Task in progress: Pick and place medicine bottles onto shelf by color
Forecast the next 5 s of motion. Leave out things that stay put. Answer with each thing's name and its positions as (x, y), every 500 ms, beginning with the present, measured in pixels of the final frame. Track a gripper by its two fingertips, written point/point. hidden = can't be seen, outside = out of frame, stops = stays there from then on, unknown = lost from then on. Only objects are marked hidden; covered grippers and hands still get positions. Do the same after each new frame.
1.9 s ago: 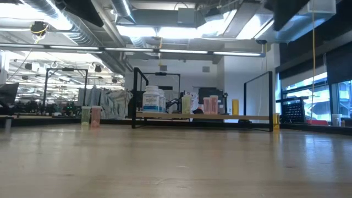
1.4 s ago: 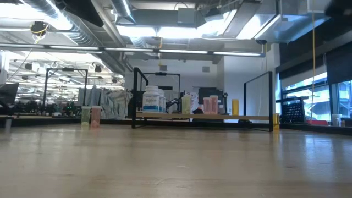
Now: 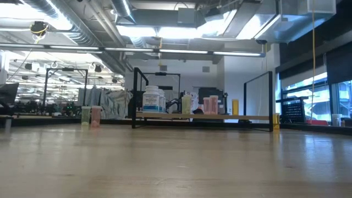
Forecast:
amber pill bottle: hidden hidden hidden hidden hidden hidden hidden (273, 76) (237, 71) (238, 78) (236, 79)
robot's left gripper: outside outside outside outside outside outside outside outside outside (133, 13)/(133, 13) (139, 31)/(139, 31)
robot's right gripper: outside outside outside outside outside outside outside (264, 64)/(265, 71) (233, 64)/(238, 66) (234, 73)/(239, 74) (232, 74)/(236, 74)

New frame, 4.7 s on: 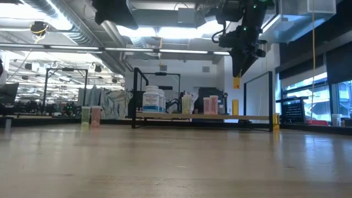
amber pill bottle: (237, 79) (235, 79) (240, 90) (237, 98) (234, 98) (231, 97) (230, 97) (232, 99) (235, 101) (238, 105) (238, 106)
robot's right gripper: (233, 74)/(238, 75) (232, 74)/(236, 74) (236, 85)/(241, 85) (233, 95)/(237, 95) (231, 96)/(236, 95) (229, 91)/(232, 91) (228, 93)/(229, 92) (230, 94)/(230, 94) (234, 95)/(233, 95) (239, 101)/(238, 101) (237, 101)/(235, 100)

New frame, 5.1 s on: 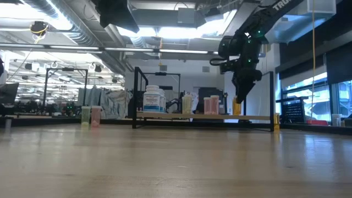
robot's right gripper: (237, 101)/(235, 100) (236, 101)/(235, 100) (237, 101)/(236, 101) (234, 100)/(234, 100) (237, 100)/(237, 101) (237, 100)/(237, 101) (237, 100)/(237, 101) (237, 100)/(238, 100) (239, 94)/(240, 94) (236, 82)/(238, 83) (227, 75)/(226, 79)

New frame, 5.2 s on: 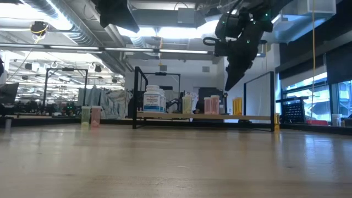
robot's right gripper: (226, 83)/(225, 87) (219, 98)/(219, 100) (217, 99)/(220, 100) (215, 105)/(219, 106) (212, 103)/(215, 104) (212, 103)/(215, 104) (219, 91)/(221, 93) (235, 74)/(239, 77) (255, 66)/(262, 68) (270, 68)/(281, 68) (280, 84)/(292, 84)

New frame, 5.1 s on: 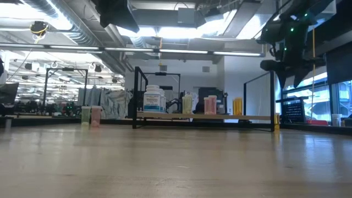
amber pill bottle: (238, 106) (238, 106) (238, 106) (235, 106) (232, 106) (232, 106) (232, 106) (225, 106) stops
black-framed wooden shelf: (203, 102) (203, 102) (203, 102) (200, 102) (196, 102) (196, 102) (196, 102) (188, 102) stops
pink pill bottle: (212, 105) (212, 105) (212, 105) (209, 105) (206, 105) (206, 105) (206, 105) (198, 105) stops
robot's right gripper: (281, 86)/(293, 85) (282, 89)/(295, 88) (275, 88)/(287, 88) (261, 84)/(272, 86) (254, 81)/(264, 84) (258, 82)/(268, 83) (256, 82)/(267, 84) (245, 77)/(255, 81) (251, 79)/(261, 82) (268, 91)/(279, 91) (269, 101)/(280, 101)

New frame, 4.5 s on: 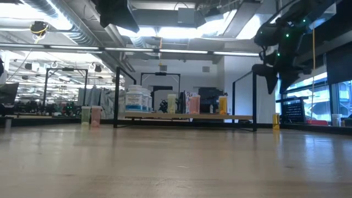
robot's right gripper: (268, 91)/(279, 91) (269, 101)/(280, 101) (267, 104)/(278, 104) (266, 106)/(277, 106) (270, 109)/(280, 109) (274, 107)/(286, 106) (271, 110)/(284, 111) (276, 107)/(289, 109) (275, 109)/(287, 112) (272, 111)/(284, 114) (273, 112)/(285, 115)

